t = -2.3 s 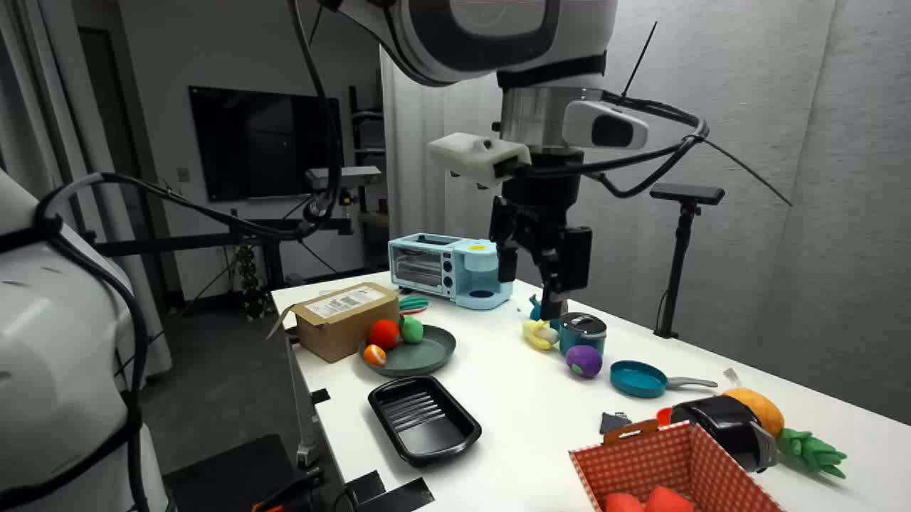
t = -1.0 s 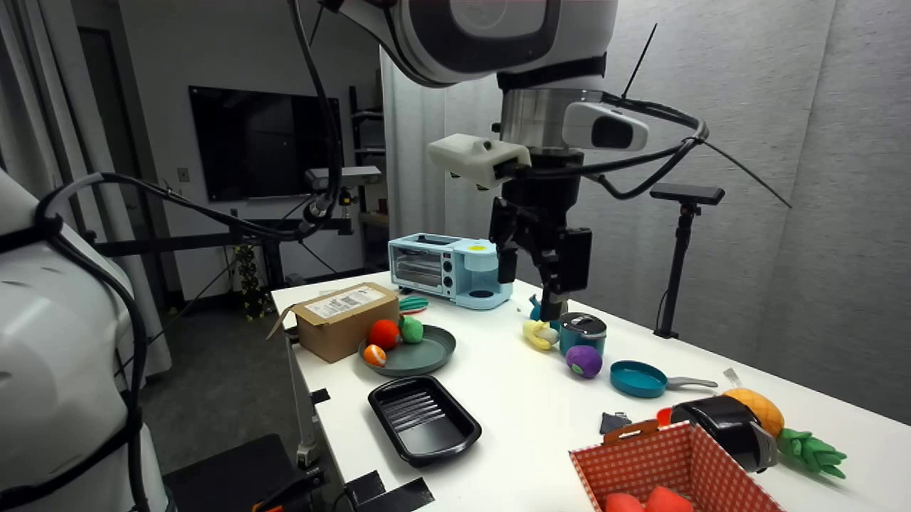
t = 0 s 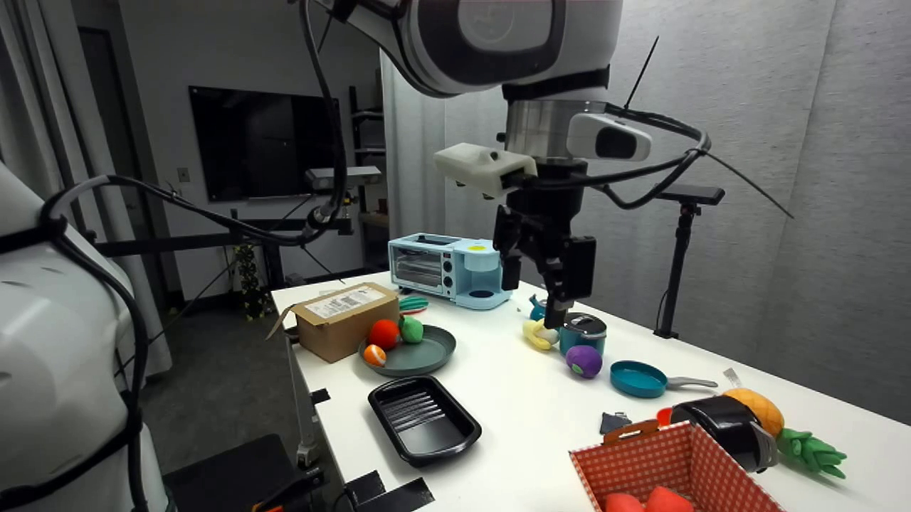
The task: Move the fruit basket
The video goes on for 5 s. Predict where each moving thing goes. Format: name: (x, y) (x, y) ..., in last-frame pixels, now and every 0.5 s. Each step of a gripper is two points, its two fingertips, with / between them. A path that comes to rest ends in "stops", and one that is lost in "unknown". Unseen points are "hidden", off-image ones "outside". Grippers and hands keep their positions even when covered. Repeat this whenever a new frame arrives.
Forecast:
gripper: (554, 326)/(513, 292) (588, 361)/(543, 325) (648, 403)/(590, 367) (703, 476)/(630, 434) outside/(637, 477) outside outside outside outside outside outside

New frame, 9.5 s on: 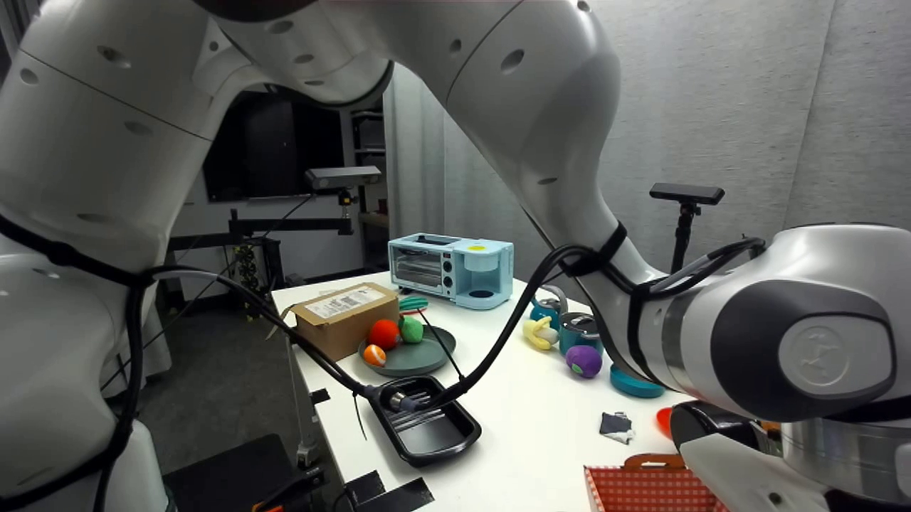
red checkered fruit basket: (676, 503) (676, 504) (678, 505) (678, 505) (678, 505) (678, 505) (678, 505) (675, 503) (663, 495) (649, 487) (633, 478)

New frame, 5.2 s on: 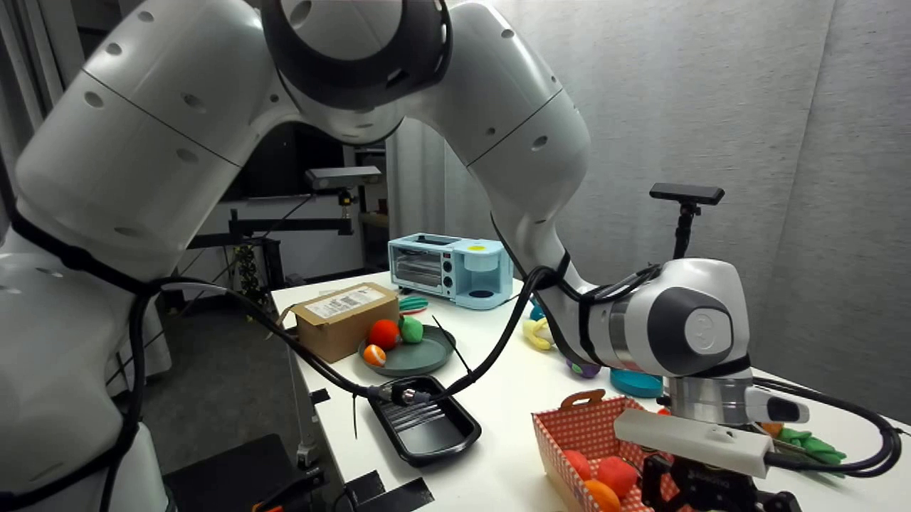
red checkered fruit basket: (626, 475) (603, 466) (576, 458) (554, 451) (539, 447) (538, 443) (540, 445) stops
gripper: outside outside outside/(624, 500) (661, 488)/(596, 482) (644, 448)/(584, 447) (635, 423)/(577, 423) (634, 419)/(576, 419) (646, 385)/(588, 387) (644, 355)/(587, 360) (613, 334)/(559, 342) (573, 340)/(524, 347)

